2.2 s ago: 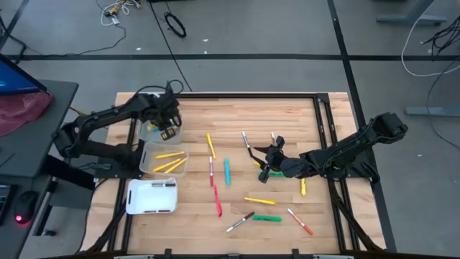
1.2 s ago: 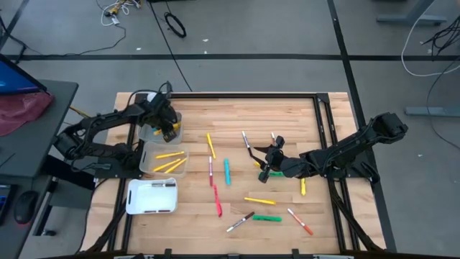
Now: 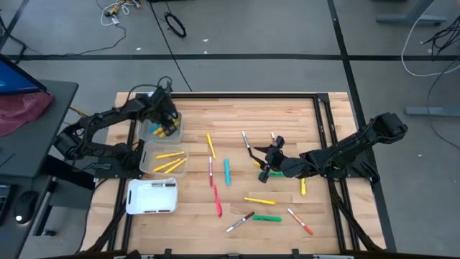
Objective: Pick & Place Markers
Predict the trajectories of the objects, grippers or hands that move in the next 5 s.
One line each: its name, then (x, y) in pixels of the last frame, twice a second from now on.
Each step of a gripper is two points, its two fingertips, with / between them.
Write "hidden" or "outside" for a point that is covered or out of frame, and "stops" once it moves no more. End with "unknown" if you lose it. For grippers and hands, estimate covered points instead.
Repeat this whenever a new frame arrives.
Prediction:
green highlighter: (272, 174) (272, 174) (272, 174) (272, 174) (272, 174) (272, 174) (272, 174) (270, 176) (260, 169) (254, 158) (246, 153)
robot's left gripper: (168, 118)/(173, 124) (179, 109)/(183, 114) (217, 121)/(217, 128) (240, 146)/(239, 152) (253, 148)/(252, 153) (253, 149)/(252, 154) (253, 149)/(252, 154) (253, 149)/(252, 154) (244, 144)/(242, 149) (234, 138)/(233, 144) (226, 135)/(226, 142)
robot's right gripper: (250, 155)/(254, 148) (250, 154)/(253, 148) (250, 154)/(253, 148) (255, 154)/(260, 145) (265, 166)/(270, 156) (267, 176)/(269, 167) (271, 178)/(273, 170) (274, 178)/(275, 175) (257, 175)/(257, 173) (254, 159)/(254, 156) (239, 150)/(239, 147)

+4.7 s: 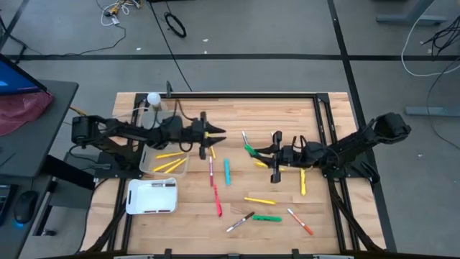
green highlighter: (254, 153) (240, 153) (227, 152) (226, 151) (226, 150) hidden hidden hidden hidden hidden hidden
robot's left gripper: (226, 133)/(226, 139) (228, 137)/(227, 146) (229, 142)/(226, 156) (228, 142)/(224, 155) (227, 147)/(225, 153) (215, 124)/(216, 128) (176, 110)/(177, 113) (171, 122)/(172, 125) (168, 120)/(170, 126) (186, 110)/(190, 117) (221, 127)/(221, 134)
robot's right gripper: (252, 154)/(253, 151) (228, 149)/(228, 146) (226, 151)/(226, 148) (226, 154)/(226, 151) (226, 153)/(227, 150) (237, 156)/(237, 145) (236, 156)/(236, 146) (236, 157)/(237, 147) (236, 157)/(237, 147) (240, 160)/(241, 151) (268, 197)/(267, 187)

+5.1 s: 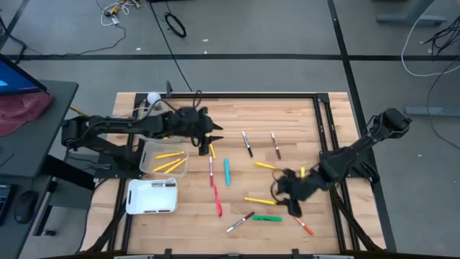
orange-capped marker: (300, 222) (300, 222) (300, 221) (300, 220) (295, 207) (272, 178) (256, 155) (250, 149) (243, 149) (226, 147) (211, 146)
robot's left gripper: (223, 129)/(223, 137) (224, 127)/(225, 135) (225, 127)/(226, 134) (225, 127)/(226, 134) (225, 127)/(226, 134) (239, 142)/(237, 150) (250, 147)/(247, 163) (253, 140)/(252, 153) (252, 151)/(252, 154) (239, 144)/(239, 146) (194, 157)/(194, 159)
robot's right gripper: (276, 204)/(275, 195) (296, 220)/(297, 211) (297, 222)/(297, 216) (298, 219)/(298, 214) (295, 207)/(295, 207) (270, 175)/(271, 174) (248, 153)/(249, 152) (243, 148)/(243, 147) (241, 151)/(241, 147) (251, 152)/(255, 144) (248, 154)/(251, 147)

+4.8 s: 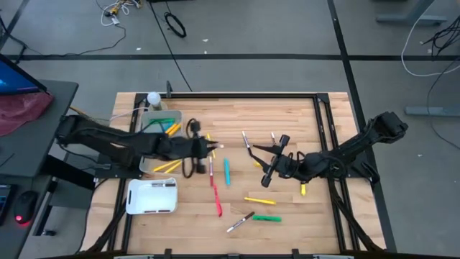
orange-capped marker: (211, 146) hidden hidden hidden hidden hidden (155, 190) stops
robot's left gripper: (218, 143)/(219, 146) (161, 176)/(161, 178) (138, 196)/(139, 198) (147, 193)/(147, 196) (148, 191)/(147, 196) (152, 188)/(152, 197) (195, 179)/(195, 186) (229, 163)/(230, 169) stops
robot's right gripper: (250, 154)/(253, 146) (247, 151)/(249, 144) (242, 148)/(244, 142) (242, 145)/(244, 139) (241, 145)/(243, 139) (242, 142)/(244, 136) (245, 140)/(248, 135) (258, 161)/(260, 155) (287, 172)/(293, 163) (302, 182)/(310, 177) (305, 183)/(306, 181)

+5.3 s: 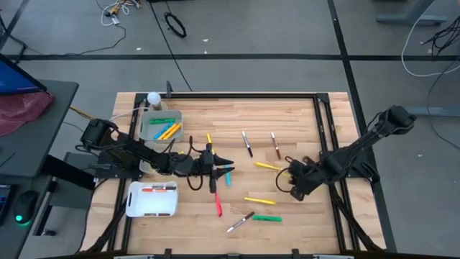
yellow highlighter: (295, 180) (270, 176) (260, 173) (259, 172) (259, 171) (250, 167) (214, 153) hidden (157, 129) stops
robot's left gripper: (234, 163)/(234, 168) (249, 159)/(250, 169) (258, 162)/(257, 179) (259, 163)/(259, 175) (261, 167)/(261, 173) (259, 167)/(259, 171) (207, 127)/(209, 130) (172, 119)/(174, 122) (167, 122)/(169, 125) (163, 122)/(167, 129) (181, 107)/(187, 116)
robot's right gripper: (289, 182)/(290, 179) (260, 180)/(260, 177) (259, 177)/(259, 174) (259, 177)/(259, 174) (259, 177)/(259, 174) (260, 177)/(259, 171) (261, 173)/(260, 165) stops

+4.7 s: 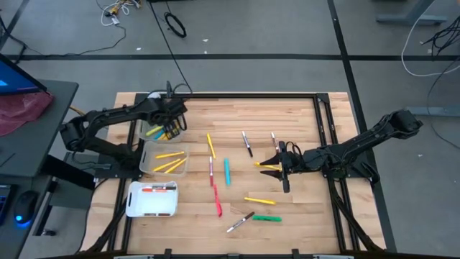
thin yellow pen: (269, 166) (269, 166) (269, 166) (268, 167) (267, 169) (265, 171) (259, 169) stops
robot's left gripper: (165, 116)/(170, 125) (203, 114)/(208, 122) (236, 145)/(239, 154) (253, 157)/(256, 166) (253, 157)/(256, 166) (250, 158)/(252, 168) (245, 161)/(246, 176) (245, 162)/(245, 171) (245, 163)/(246, 173) (245, 165)/(246, 170) (243, 168)/(243, 171)
robot's right gripper: (260, 171)/(260, 164) (260, 171)/(260, 164) (260, 171)/(261, 165) (272, 167)/(274, 158) (276, 170)/(276, 166) (269, 173)/(269, 172) (261, 171)/(261, 170) stops

